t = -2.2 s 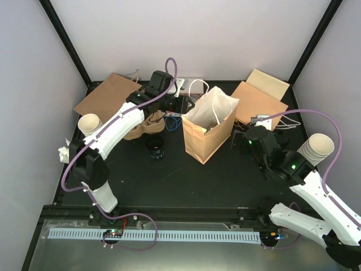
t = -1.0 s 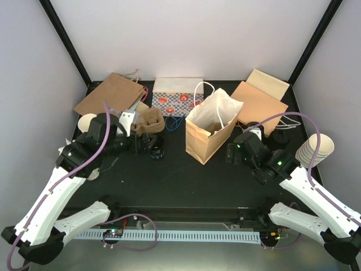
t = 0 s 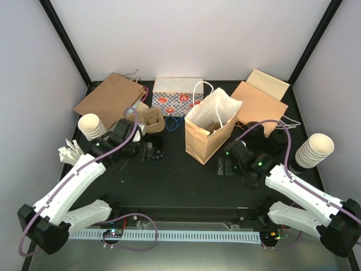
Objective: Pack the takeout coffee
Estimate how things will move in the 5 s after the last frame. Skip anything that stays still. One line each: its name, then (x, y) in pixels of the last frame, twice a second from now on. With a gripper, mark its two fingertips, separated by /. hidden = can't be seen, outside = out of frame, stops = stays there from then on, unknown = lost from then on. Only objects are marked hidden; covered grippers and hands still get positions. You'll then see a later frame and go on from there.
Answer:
black coffee cup: (155, 146) (155, 146) (155, 146) (155, 146) (155, 146) (155, 144) (154, 141) (152, 138) (151, 137) (142, 143) (134, 153)
black coffee cup: (155, 147) (155, 147) (155, 147) (155, 147) (155, 147) (155, 145) (154, 142) (153, 140) (153, 139) (143, 145) (135, 153)
robot's left gripper: (136, 149)/(153, 151) (143, 140)/(153, 141) (142, 140)/(149, 140) (143, 140)/(146, 140) (144, 141)/(145, 141) (143, 137)/(144, 137) (141, 130)/(141, 130) (140, 130)/(140, 130) (138, 133)/(139, 133) (132, 136)/(132, 136) (121, 155)/(121, 155)

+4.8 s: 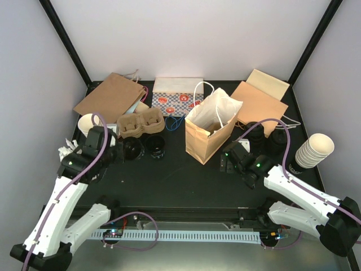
black coffee cup: (133, 148) (136, 155) (138, 154) (139, 153) (138, 153) (136, 151) (135, 150) (134, 148) (144, 147) (165, 163) (178, 179)
black coffee cup: (134, 150) (137, 156) (139, 155) (140, 154) (139, 155) (137, 153) (135, 153) stops
robot's left gripper: (120, 148)/(120, 148) (125, 155)/(126, 155) (127, 155)/(128, 154) (127, 155)/(129, 154) (127, 154)/(128, 154) (124, 150)/(125, 150) (124, 150)/(124, 150) (123, 147)/(123, 147) (129, 142)/(130, 142) (154, 159)/(155, 159) (171, 174)/(171, 174)
robot's right gripper: (223, 160)/(245, 162) (223, 160)/(245, 162) (224, 160)/(246, 162) (224, 160)/(246, 162) (224, 160)/(246, 162) (224, 160)/(246, 162) (224, 160)/(246, 162) (224, 160)/(246, 162) (224, 160)/(246, 163) (227, 158)/(241, 162) (226, 159)/(226, 159)

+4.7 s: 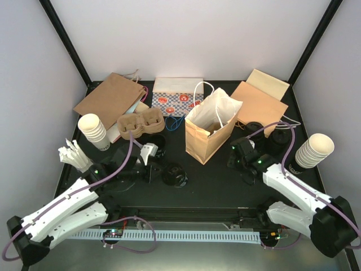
open paper bag with white handles: (212, 126) (210, 125) (208, 123) stops
black coffee cup: (175, 176) (180, 181) (182, 183) (186, 182) (194, 180) (197, 181) stops
robot's left gripper: (164, 170)/(164, 170) (172, 177)/(173, 177) (173, 178)/(173, 178) (177, 178)/(177, 179) (186, 175)/(186, 175) (183, 174)/(188, 176) (176, 167)/(191, 172) (164, 162)/(181, 168) (159, 162)/(176, 167) stops
robot's right gripper: (232, 160)/(232, 160) (222, 156)/(222, 156) (210, 148)/(210, 148) (226, 141)/(231, 143) (240, 130)/(259, 136) (244, 127)/(265, 134) (245, 124)/(267, 130) (248, 120)/(269, 125) (244, 123)/(264, 126) (245, 125)/(262, 127) (247, 125)/(262, 127)

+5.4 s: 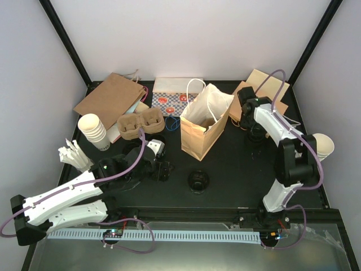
black cup lid: (257, 129) (251, 130) (230, 147) (225, 154) (220, 162) (218, 166) (217, 166) (217, 166) (218, 164) (233, 155) (237, 150)
black cup lid: (257, 131) (251, 132) (230, 148) (225, 156) (220, 164) (218, 167) (217, 167) (217, 167) (218, 166) (231, 161) (237, 159)
robot's right gripper: (250, 124)/(266, 127) (248, 126)/(264, 131) (222, 143)/(239, 145) (222, 153)/(242, 157) (221, 161)/(231, 161) (224, 163)/(230, 164) (224, 163)/(227, 164) (222, 164)/(225, 164) (226, 164)/(226, 164) (247, 154)/(247, 154) (249, 149)/(249, 149)

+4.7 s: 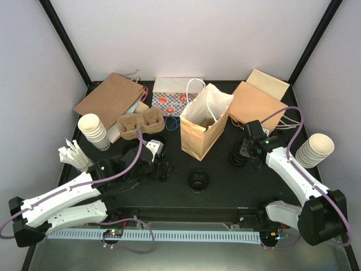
black cup lid: (241, 150) (233, 150) (212, 169) (201, 176) (199, 178) (198, 179) stops
robot's left gripper: (156, 161)/(173, 167) (158, 161)/(176, 167) (158, 162)/(177, 168) (163, 164)/(180, 170) (169, 167)/(185, 172) (173, 169)/(187, 174) (176, 172)/(187, 175) (178, 174)/(187, 176) (176, 172)/(185, 174) (172, 173)/(184, 176) (171, 173)/(183, 176)
robot's right gripper: (251, 150)/(251, 150) (242, 150)/(242, 150) (221, 165)/(221, 165) (210, 170)/(210, 170) (209, 173)/(209, 173) (207, 174)/(207, 174) (205, 175)/(205, 175) (203, 176)/(207, 174) (197, 172)/(212, 165) (192, 173)/(210, 157) (190, 187)/(203, 167)

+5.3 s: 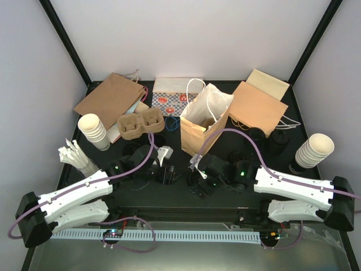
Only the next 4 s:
robot's left gripper: (171, 172)/(182, 175) (172, 172)/(182, 175) (174, 173)/(184, 175) (175, 175)/(183, 177) (176, 174)/(184, 176) (178, 176)/(184, 177) (179, 177)/(185, 178) stops

